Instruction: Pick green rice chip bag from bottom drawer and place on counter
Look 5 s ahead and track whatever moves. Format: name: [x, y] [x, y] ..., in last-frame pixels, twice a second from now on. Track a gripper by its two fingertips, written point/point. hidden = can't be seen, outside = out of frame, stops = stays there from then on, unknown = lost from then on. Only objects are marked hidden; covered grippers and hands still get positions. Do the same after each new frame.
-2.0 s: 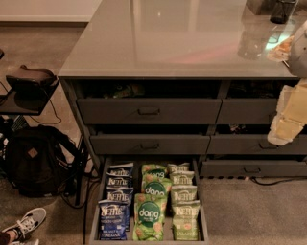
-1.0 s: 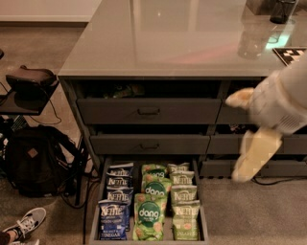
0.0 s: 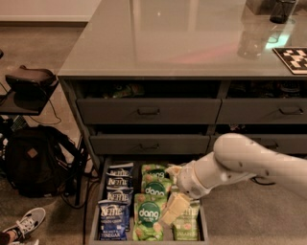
robot gripper: [163, 223]/[166, 170] [154, 215]/[165, 172] [153, 210]/[166, 171] [154, 210]/[167, 175] [158, 213]/[171, 188] [160, 212]/[172, 188] [163, 212]/[173, 189] [165, 213]/[175, 192] [166, 216]/[176, 194] [164, 217]/[174, 195] [162, 216]/[172, 195]

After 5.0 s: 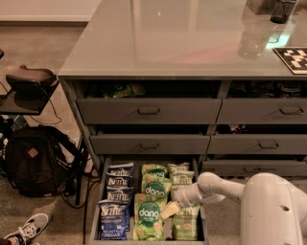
green rice chip bag: [149, 217] [149, 217] [149, 217] [149, 217] [149, 217] [149, 217] [147, 217] [146, 218] [146, 218] [149, 214] [155, 211]
robot gripper: [162, 216]/[172, 195] [164, 218]/[173, 197] [162, 218]/[171, 196] [161, 218]/[169, 196] [160, 218]/[169, 196] [159, 216]/[167, 197] [158, 212]/[163, 201] [158, 209]/[160, 205] [158, 208]/[160, 205] [161, 208]/[162, 205] [164, 206]/[165, 203]

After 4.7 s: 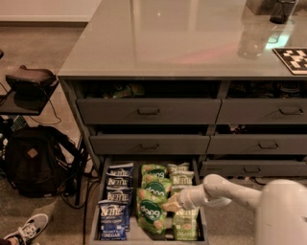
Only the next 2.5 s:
green rice chip bag: [151, 211] [158, 210] [151, 214] [139, 220] [130, 219] [125, 195]
robot gripper: [162, 207]/[164, 204] [165, 205]/[166, 202] [157, 208]/[158, 205] [142, 214]/[144, 211] [133, 214]/[135, 210] [132, 192]/[134, 187]

